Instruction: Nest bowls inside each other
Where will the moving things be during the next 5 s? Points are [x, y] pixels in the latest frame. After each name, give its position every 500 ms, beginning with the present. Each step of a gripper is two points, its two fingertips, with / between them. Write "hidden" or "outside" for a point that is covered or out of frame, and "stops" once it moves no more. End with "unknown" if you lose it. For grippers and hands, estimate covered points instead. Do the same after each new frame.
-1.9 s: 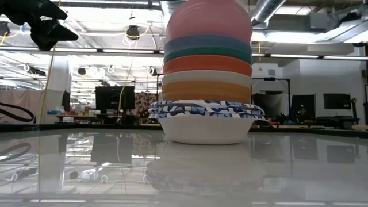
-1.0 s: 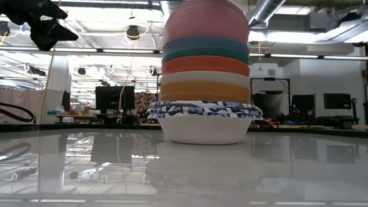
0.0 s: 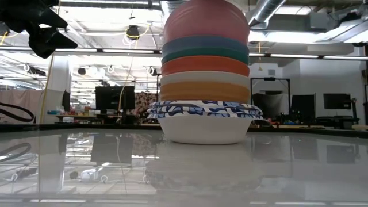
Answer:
pink bowl: [206, 30] [207, 31] [207, 39] [205, 49] stops
robot's left gripper: [77, 43]/[67, 25] [77, 43]/[67, 25] [77, 43]/[67, 25] [81, 31]/[71, 8] outside outside outside outside outside outside [71, 7]/outside
robot's right gripper: outside outside [196, 16]/[201, 18] outside outside outside outside outside outside outside outside

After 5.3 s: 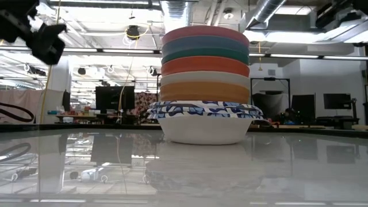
robot's left gripper: [63, 22]/outside [51, 25]/outside [54, 30]/[15, 7] [61, 34]/[27, 16] [80, 48]/[57, 36] [94, 59]/[80, 50] [96, 59]/[84, 51] [98, 62]/[89, 54] [99, 65]/[93, 56] stops
robot's right gripper: outside [332, 3]/[321, 12] [333, 37]/[322, 44] [343, 34]/[330, 41] [310, 45]/[303, 50] [294, 53]/[290, 56] [294, 57]/[289, 60] [292, 59]/[287, 62] stops

